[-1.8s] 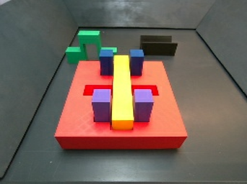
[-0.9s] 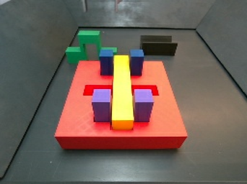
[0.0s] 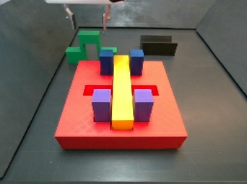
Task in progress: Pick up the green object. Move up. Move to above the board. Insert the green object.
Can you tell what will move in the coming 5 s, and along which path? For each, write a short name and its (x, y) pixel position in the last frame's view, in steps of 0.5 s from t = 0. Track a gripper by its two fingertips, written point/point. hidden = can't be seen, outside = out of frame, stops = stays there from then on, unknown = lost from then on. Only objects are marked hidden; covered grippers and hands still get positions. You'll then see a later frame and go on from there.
green arch-shaped block: (91, 47) (91, 47) (91, 47) (91, 47) (89, 46) (88, 45) (87, 45) (85, 39) (79, 13) hidden hidden
gripper: (104, 29)/(75, 29) (103, 33)/(75, 32) (102, 38)/(75, 37) (102, 42)/(75, 41) (94, 44)/(82, 43) (93, 43)/(81, 43) (93, 42)/(82, 42) (92, 42)/(80, 41) (90, 20)/(76, 19) outside outside

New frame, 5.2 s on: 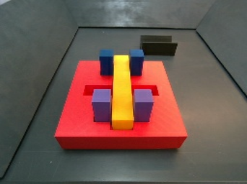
green arch-shaped block: hidden (123, 0) (125, 16) (127, 36) (130, 55) (127, 58) (121, 58) (123, 64) (123, 69) (123, 71) (123, 71)
gripper: outside outside (145, 2)/(122, 2) (141, 43)/(121, 42) (140, 51)/(120, 50) (138, 54)/(118, 53) (131, 54)/(111, 54) (132, 60)/(113, 60) (132, 66)/(114, 66) (132, 67)/(114, 67) (132, 68)/(114, 68)

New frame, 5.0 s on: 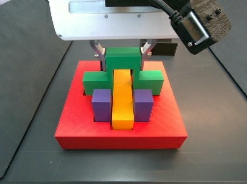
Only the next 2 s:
green arch-shaped block: (123, 71) (122, 72) (121, 75) (121, 78) (120, 80)
gripper: (132, 68)/(114, 68) (131, 68)/(113, 69) (129, 68)/(110, 68) (130, 71)/(112, 71) (128, 82)/(111, 83)

